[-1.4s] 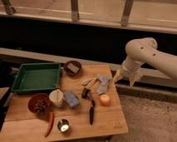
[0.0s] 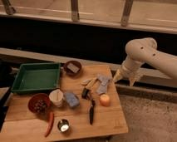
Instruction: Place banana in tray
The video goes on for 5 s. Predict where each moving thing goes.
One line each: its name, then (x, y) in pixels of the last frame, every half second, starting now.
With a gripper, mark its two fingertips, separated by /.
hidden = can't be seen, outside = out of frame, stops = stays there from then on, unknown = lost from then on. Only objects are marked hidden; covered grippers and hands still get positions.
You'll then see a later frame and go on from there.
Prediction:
robot's right gripper: (116, 81)/(133, 85) (116, 81)/(133, 85) (108, 79)/(125, 80) (87, 76)/(103, 75) (85, 75)/(101, 75) (80, 80)/(95, 81) (73, 80)/(88, 82) (74, 80)/(88, 82) (79, 80)/(92, 83) (83, 79)/(96, 82) (85, 79)/(98, 82)

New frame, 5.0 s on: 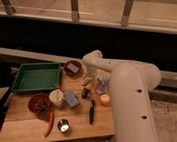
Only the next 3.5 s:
peeled banana: (90, 83) (88, 83) (86, 81) (78, 74) (67, 70) (57, 71) (47, 73) (40, 74)
robot's right gripper: (85, 79)/(98, 82) (90, 81)/(94, 82) (91, 79)/(92, 80) (85, 73)/(86, 73) (72, 66)/(73, 66) (52, 69)/(53, 69) (44, 72)/(49, 71) (39, 72)/(54, 71)

